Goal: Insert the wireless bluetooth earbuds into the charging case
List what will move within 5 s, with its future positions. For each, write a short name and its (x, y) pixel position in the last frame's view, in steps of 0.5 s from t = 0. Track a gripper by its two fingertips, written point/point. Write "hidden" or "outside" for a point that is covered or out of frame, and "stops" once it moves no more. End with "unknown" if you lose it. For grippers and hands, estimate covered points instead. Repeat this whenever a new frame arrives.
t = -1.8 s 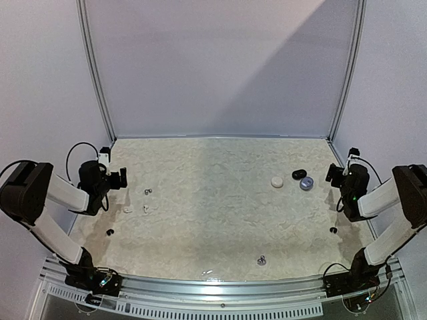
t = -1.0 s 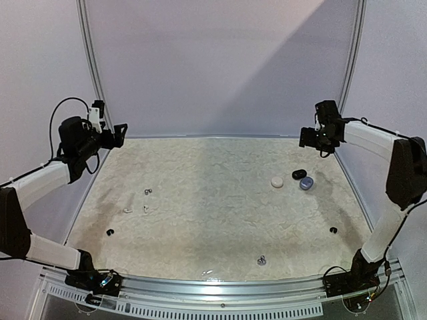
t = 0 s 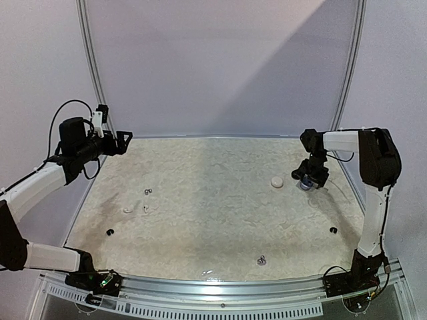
purple charging case: (306, 183) (275, 156) (243, 129) (216, 110) (204, 104) (201, 100) (202, 118) (203, 150) (199, 158) (197, 155) (192, 139)
robot's left gripper: (111, 133)/(132, 135) (113, 133)/(133, 135) (141, 107)/(156, 112) (186, 110)/(198, 124) (194, 102)/(204, 112) (196, 102)/(200, 106) (195, 113)/(198, 118) (195, 147)/(194, 153) (192, 155)/(191, 162) (192, 147)/(190, 166) (192, 147)/(192, 155)
robot's right gripper: (303, 179)/(318, 187) (302, 179)/(312, 184) (249, 122)/(258, 130) (212, 92)/(220, 103) (202, 92)/(208, 102) (200, 88)/(206, 99) (204, 104)/(219, 115) (215, 129)/(226, 111) (204, 164)/(206, 152) (203, 162)/(203, 156) (196, 142)/(198, 136)

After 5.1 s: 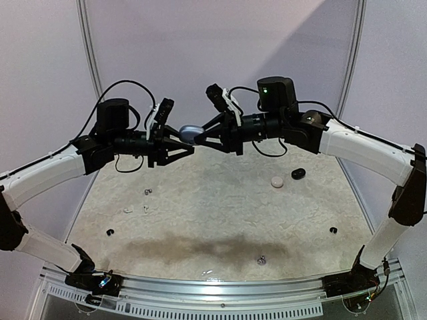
purple charging case: (191, 134) (191, 133) (191, 138) (192, 143) (192, 147) (191, 146) stops
robot's left gripper: (193, 143)/(193, 150) (193, 139)/(193, 145) (192, 142)/(192, 149) (191, 149)/(190, 156) (191, 154)/(191, 160) (191, 153)/(191, 158) (190, 153)/(191, 158) (187, 150)/(188, 156) stops
robot's right gripper: (196, 140)/(197, 134) (196, 139)/(197, 133) (196, 143)/(203, 129) (197, 135)/(206, 122) (196, 135)/(205, 120) (196, 141)/(205, 125) (250, 146)/(263, 144) (265, 229)/(275, 226) (257, 251)/(268, 251) (256, 259)/(271, 259) (256, 261)/(269, 261)

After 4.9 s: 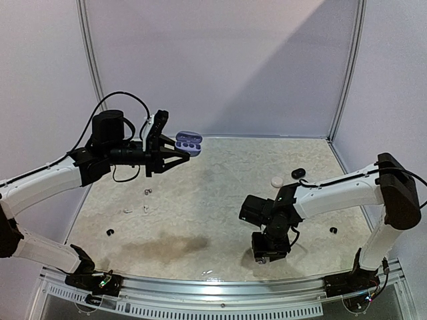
purple charging case: (189, 143) (189, 143) (188, 144) (187, 145) (185, 147) (184, 148) (184, 148) (184, 148) (184, 149) (186, 152) (191, 162)
shiny purple earbud: (262, 260) (261, 260) (248, 253) (243, 250) (244, 250) (245, 249) (245, 249) (245, 249) (244, 249) (240, 220) (225, 163)
robot's left gripper: (187, 150)/(188, 157) (187, 150)/(188, 157) (187, 150)/(188, 157) (187, 150)/(188, 157) (187, 151)/(188, 158) (185, 153)/(186, 161) (185, 154)/(186, 161) (185, 154)/(187, 162) (185, 154)/(186, 162) (185, 155)/(186, 163) (193, 167)/(192, 176)
robot's right gripper: (256, 260)/(269, 260) (256, 261)/(265, 261) (242, 255)/(249, 251) (239, 252)/(249, 239) (228, 230)/(248, 215) (244, 232)/(255, 233) (249, 248)/(257, 249) (242, 248)/(250, 249) (241, 251)/(246, 252) (239, 243)/(244, 243) (234, 155)/(238, 152)

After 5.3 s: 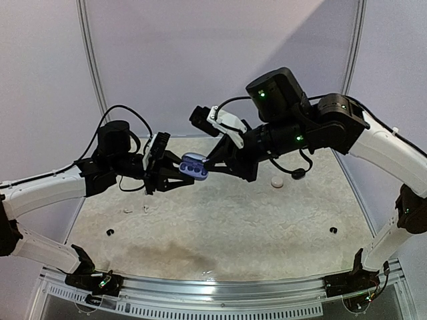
purple charging case: (193, 166) (194, 167) (195, 165) (195, 163) (194, 160) (194, 152) (192, 137) (188, 130) (188, 129) (188, 128) (201, 125)
shiny purple earbud: (204, 161) (200, 162) (202, 166) (200, 165) (200, 163) (200, 155) (199, 138) (196, 131) (196, 130) (196, 129) (207, 126)
robot's left gripper: (195, 172)/(193, 181) (196, 172)/(194, 181) (196, 171)/(194, 179) (196, 168)/(195, 176) (196, 166)/(195, 174) (196, 162)/(196, 169) (194, 141)/(193, 147) (193, 138)/(191, 144) (192, 137)/(191, 144) (193, 136)/(191, 145) (189, 142)/(193, 165)
robot's right gripper: (205, 167)/(207, 162) (200, 167)/(202, 161) (204, 169)/(205, 163) (202, 168)/(204, 161) (201, 169)/(204, 158) (200, 162)/(207, 144) (213, 148)/(227, 130) (195, 151)/(200, 141) (193, 141)/(196, 135) (194, 141)/(197, 134) (203, 140)/(207, 134)

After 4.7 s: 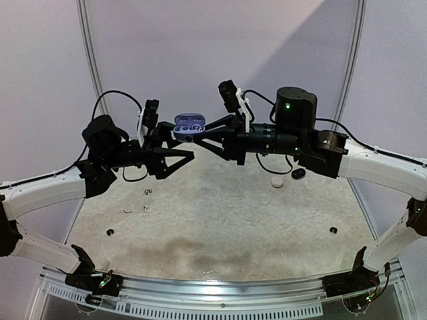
purple charging case: (189, 127) (211, 123) (217, 127) (218, 133) (218, 135) (218, 137) (218, 138) (217, 138) (215, 141) stops
shiny purple earbud: (197, 127) (217, 124) (222, 128) (224, 133) (223, 135) (223, 137) (223, 138) (222, 139) (221, 141) stops
robot's left gripper: (194, 133)/(193, 155) (173, 152)/(182, 175) (138, 167)/(149, 171) (141, 182)/(147, 184) (144, 188)/(148, 189) (145, 192)/(148, 192) (146, 195)/(147, 195) (147, 195)/(147, 195) (147, 180)/(147, 180) (146, 192)/(150, 194) (146, 195)/(150, 196)
robot's right gripper: (195, 139)/(198, 132) (215, 133)/(220, 129) (224, 136)/(228, 131) (222, 142)/(226, 137) (221, 145)/(225, 141) (221, 145)/(226, 141) (222, 146)/(226, 142) (222, 146)/(226, 142) (218, 150)/(223, 146) stops

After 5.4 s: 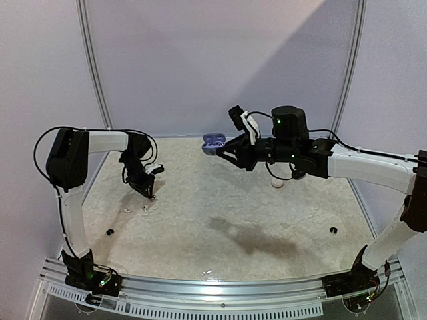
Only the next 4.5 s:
purple charging case: (213, 144) (214, 145) (213, 146) (208, 149) (201, 148) (198, 144) (195, 141) (199, 140) (204, 140) (221, 144)
shiny purple earbud: (219, 144) (219, 145) (218, 146) (213, 149) (205, 148) (203, 144) (201, 141) (204, 140) (209, 140) (226, 145)
shiny purple earbud: (153, 198) (153, 199) (154, 192) (160, 151) (171, 127) (182, 133) (190, 139) (188, 130) (186, 129) (181, 177)
robot's left gripper: (148, 196)/(151, 198) (152, 199)/(154, 200) (154, 199)/(154, 199) (154, 167)/(154, 167) (171, 124)/(171, 125) (187, 130)/(187, 130) (191, 133)/(191, 134) (191, 126)/(191, 126) (184, 117)/(184, 117) (176, 163)/(176, 163)
robot's right gripper: (218, 152)/(222, 148) (218, 153)/(222, 149) (218, 153)/(222, 149) (216, 155)/(220, 151) (204, 155)/(208, 151) (201, 152)/(204, 146) (200, 149)/(203, 144) (200, 144)/(203, 139) (208, 150)/(211, 145) (229, 146)/(232, 140)

